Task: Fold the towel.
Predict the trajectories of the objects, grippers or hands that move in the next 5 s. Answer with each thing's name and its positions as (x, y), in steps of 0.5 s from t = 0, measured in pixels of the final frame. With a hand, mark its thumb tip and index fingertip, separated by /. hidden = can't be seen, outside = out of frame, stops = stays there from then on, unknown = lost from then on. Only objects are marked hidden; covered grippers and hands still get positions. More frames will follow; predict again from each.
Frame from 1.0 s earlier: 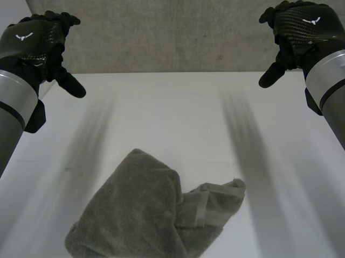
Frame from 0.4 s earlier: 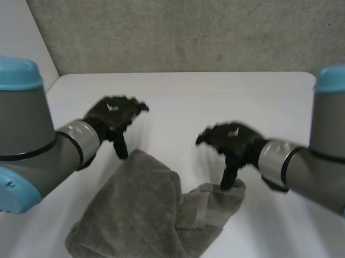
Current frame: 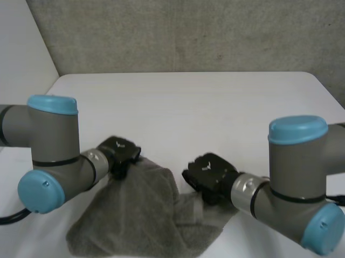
gray towel: (147, 212) (158, 40) (158, 151) (158, 159) (158, 159) (152, 150) (146, 133) (157, 127) (181, 136) (179, 42) (174, 106)
left robot hand: (122, 175)/(138, 159) (96, 51)/(102, 26) (139, 199)/(154, 170) (103, 175)/(118, 130) (70, 181)/(82, 161) (53, 142)/(63, 128) (35, 113)/(46, 95) (39, 117)/(49, 102) (63, 116)/(72, 105) (54, 26)/(59, 17) (72, 112)/(78, 100)
right robot hand: (209, 201)/(189, 181) (239, 28)/(233, 7) (246, 170)/(230, 152) (258, 164)/(246, 146) (254, 164)/(240, 126) (237, 162)/(224, 123) (236, 145)/(224, 117) (278, 107)/(268, 94) (287, 119)/(270, 107) (301, 21)/(295, 19) (262, 125)/(253, 112)

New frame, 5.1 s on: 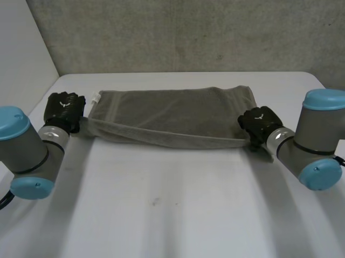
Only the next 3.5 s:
gray towel: (172, 118) (176, 117) (179, 136) (180, 150) (182, 142) (182, 144) (197, 145) (223, 149)
left robot hand: (76, 130)/(81, 117) (68, 135)/(74, 122) (59, 142)/(70, 129) (68, 138)/(82, 123) (94, 123)/(105, 99) (92, 128)/(103, 86) (93, 131)/(102, 83) (93, 117)/(99, 64)
right robot hand: (254, 146)/(244, 131) (278, 142)/(270, 128) (296, 147)/(282, 133) (295, 148)/(277, 130) (278, 142)/(266, 118) (285, 162)/(273, 131) (305, 161)/(296, 141) (303, 124)/(297, 111)

